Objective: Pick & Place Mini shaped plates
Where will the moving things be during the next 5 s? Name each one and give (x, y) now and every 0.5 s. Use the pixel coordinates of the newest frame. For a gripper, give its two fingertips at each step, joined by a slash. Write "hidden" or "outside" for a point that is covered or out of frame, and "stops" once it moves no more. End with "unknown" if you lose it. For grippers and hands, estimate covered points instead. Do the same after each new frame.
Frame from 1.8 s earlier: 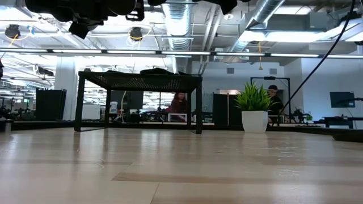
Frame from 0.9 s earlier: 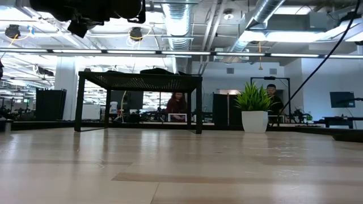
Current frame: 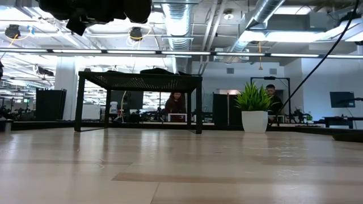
small dark plate: (138, 8) (138, 8) (138, 8) (138, 9) (138, 9) (136, 8) (134, 4) (135, 2) (136, 1) (138, 1) (143, 0)

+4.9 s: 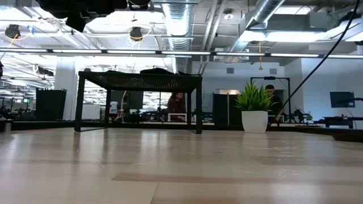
small dark plate: (139, 0) (158, 0) (176, 0) (190, 15) (192, 41) (191, 60) (188, 72) stops
robot's right gripper: outside outside outside (189, 33)/(189, 33) (191, 57)/(191, 57) (190, 70)/(190, 70) (187, 72)/(187, 72) (185, 67)/(184, 66) (209, 2)/(206, 3) (278, 50)/(276, 53) (357, 92)/(355, 92)

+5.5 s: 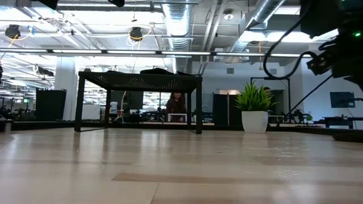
small dark plate: (352, 137) (352, 137) (352, 137) (352, 137) (353, 137) (336, 136) (252, 76) (205, 52) (193, 61) (190, 69) (189, 72)
robot's right gripper: outside outside (342, 114)/(347, 113) (355, 130)/(360, 129) outside (333, 136)/(333, 136) (242, 70)/(242, 70) (201, 33)/(201, 33) (186, 51)/(186, 51) (182, 66)/(182, 66) (185, 68)/(187, 69)

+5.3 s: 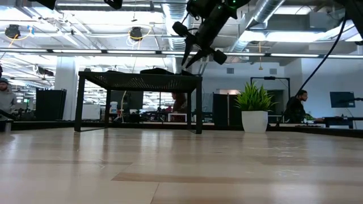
small dark plate: hidden hidden hidden hidden hidden hidden hidden hidden (241, 95) (206, 65) (186, 118)
robot's left gripper: outside outside outside outside outside outside outside outside outside outside (158, 45)/(146, 38)
robot's right gripper: (182, 66)/(185, 68) outside/(198, 4) (323, 8)/(322, 19) outside outside outside outside outside (299, 141)/(300, 141) (206, 55)/(206, 55) (200, 130)/(202, 131)

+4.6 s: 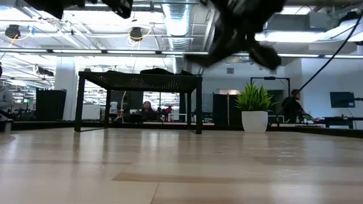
small dark plate: (200, 60) (183, 124) (174, 135) (168, 135) (158, 134) (158, 134) (160, 133) (168, 128) (187, 103) (184, 75) (183, 55)
robot's left gripper: outside (159, 58)/(150, 51) (157, 87)/(150, 81) (159, 85)/(151, 78) (156, 88)/(150, 80) (159, 115)/(155, 113) (151, 132)/(146, 131) (160, 123)/(160, 123) (187, 93)/(187, 93) (195, 20)/(195, 20) (184, 51)/(184, 51)
robot's right gripper: (205, 65)/(205, 66) (196, 131)/(198, 132) (194, 106)/(197, 109) (186, 142)/(186, 142) (178, 118)/(178, 118) (243, 9)/(243, 9) (259, 7)/(259, 7) stops

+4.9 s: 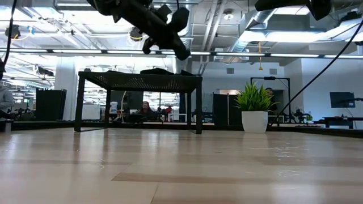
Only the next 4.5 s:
small dark plate: (182, 53) (187, 64) (189, 68) (189, 72) stops
robot's left gripper: (184, 48)/(184, 48) (189, 59)/(189, 59) (190, 62)/(190, 62) (189, 65)/(190, 65) (197, 39)/(197, 38) outside (97, 1)/(97, 0) (92, 6)/(92, 5) (90, 12)/(90, 11) (98, 43)/(98, 42)
robot's right gripper: (257, 8)/(257, 8) (252, 5)/(252, 5) (248, 11)/(248, 11) (248, 11)/(248, 11) (247, 10)/(247, 10) outside (236, 8)/(236, 8) (269, 26)/(269, 26) (285, 32)/(285, 32) (280, 45)/(280, 45)

